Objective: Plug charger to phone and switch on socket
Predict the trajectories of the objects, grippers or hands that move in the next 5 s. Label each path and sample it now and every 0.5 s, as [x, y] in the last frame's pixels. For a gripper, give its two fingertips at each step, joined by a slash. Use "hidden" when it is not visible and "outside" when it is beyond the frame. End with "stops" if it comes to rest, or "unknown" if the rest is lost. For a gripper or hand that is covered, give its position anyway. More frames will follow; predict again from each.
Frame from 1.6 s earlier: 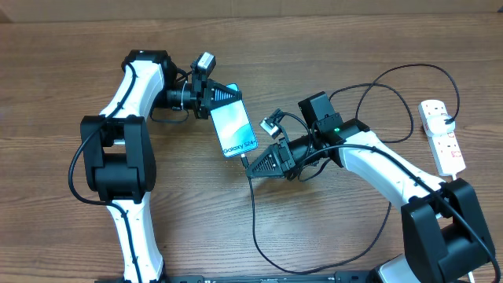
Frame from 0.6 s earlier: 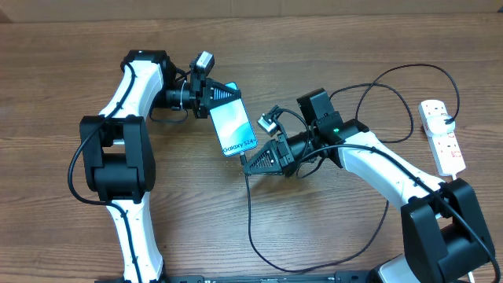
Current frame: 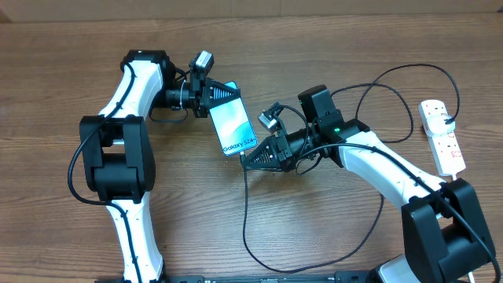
robot's right gripper: [246, 164]/[246, 164] [249, 157]/[249, 157] [250, 163]/[250, 163] [247, 163]/[247, 163] [247, 163]/[247, 163] [247, 162]/[247, 162] [249, 159]/[249, 159] [247, 151]/[247, 151] [245, 144]/[250, 151] [242, 163]/[243, 164] [241, 159]/[241, 159]

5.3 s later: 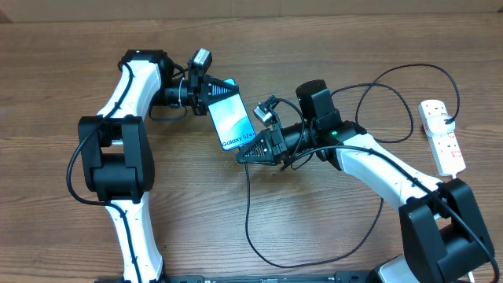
Galaxy smartphone: [229, 116] [231, 119] [237, 125] [242, 128] [253, 133] [261, 133] [279, 132] [275, 142] [261, 147] [256, 145] [252, 140]
robot's left gripper: [239, 92]/[239, 92] [236, 92]/[236, 92] [248, 102]/[248, 102] [252, 103]/[252, 103] [266, 110]/[266, 109] [255, 111]/[257, 96] [237, 116]/[243, 97] [203, 136]/[230, 122] [193, 144]/[223, 131] [196, 144]/[227, 132] [196, 143]/[227, 132]
robot's right gripper: [239, 156]/[239, 156] [237, 155]/[237, 155] [251, 116]/[255, 122] [255, 132]/[259, 138] [253, 140]/[253, 140] [254, 139]/[254, 139] [278, 134]/[278, 134] [276, 149]/[276, 149] [256, 154]/[259, 155] [251, 149]/[259, 151] [240, 140]/[263, 145]

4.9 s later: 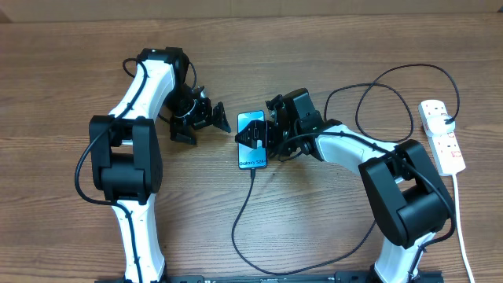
robot's left gripper: [196, 143]/[227, 132] [196, 142]/[227, 131] [194, 140]/[225, 130] [193, 138]/[224, 129] [197, 137]/[229, 130] [195, 138]/[228, 131] [198, 141]/[229, 135] [189, 128]/[231, 129] [187, 161]/[236, 169] [188, 166]/[236, 175] [192, 161]/[240, 169]
robot's right gripper: [240, 140]/[263, 145] [240, 137]/[265, 145] [253, 135]/[280, 146] [288, 123]/[315, 137] [298, 131]/[327, 141] [299, 127]/[328, 138] stops

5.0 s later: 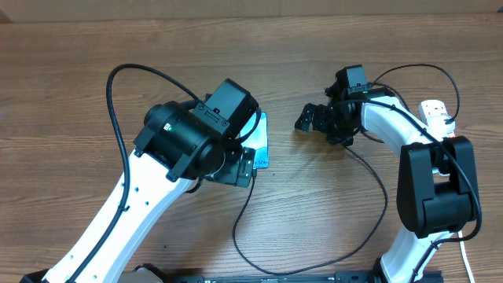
robot's left gripper: [192, 161]/[240, 169] [224, 124]/[267, 132] [218, 135]/[257, 142] [197, 161]/[231, 168] [183, 171]/[216, 174] [169, 173]/[206, 180] [145, 164]/[187, 169] stops
robot's right gripper: [299, 127]/[328, 137] [299, 127]/[328, 137] [299, 127]/[329, 136] [299, 127]/[329, 136] [299, 127]/[329, 136] [299, 127]/[329, 136] [299, 127]/[329, 136] [299, 127]/[329, 136] [299, 127]/[329, 136] [293, 96]/[327, 98] [317, 54]/[358, 55]

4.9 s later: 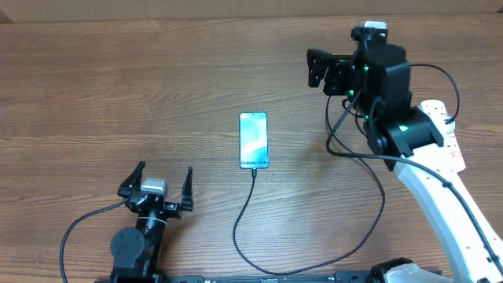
robot's right gripper: [313, 55]/[354, 56] [342, 100]/[387, 102] [339, 144]/[379, 145] [331, 157]/[368, 157] [335, 167]/[369, 168] [337, 170]/[372, 170] [344, 164]/[381, 162] [348, 162]/[386, 157] stops

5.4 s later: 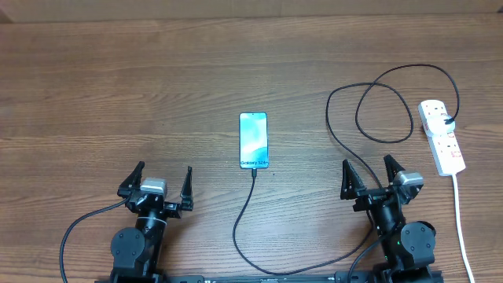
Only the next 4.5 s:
robot's right gripper: [348, 162]/[386, 157] [348, 162]/[386, 157] [348, 162]/[386, 157] [348, 162]/[386, 157] [348, 166]/[386, 162] [366, 133]/[414, 134] [425, 104]/[425, 104] [437, 104]/[470, 127] [463, 122]/[492, 149] [459, 136]/[487, 164]

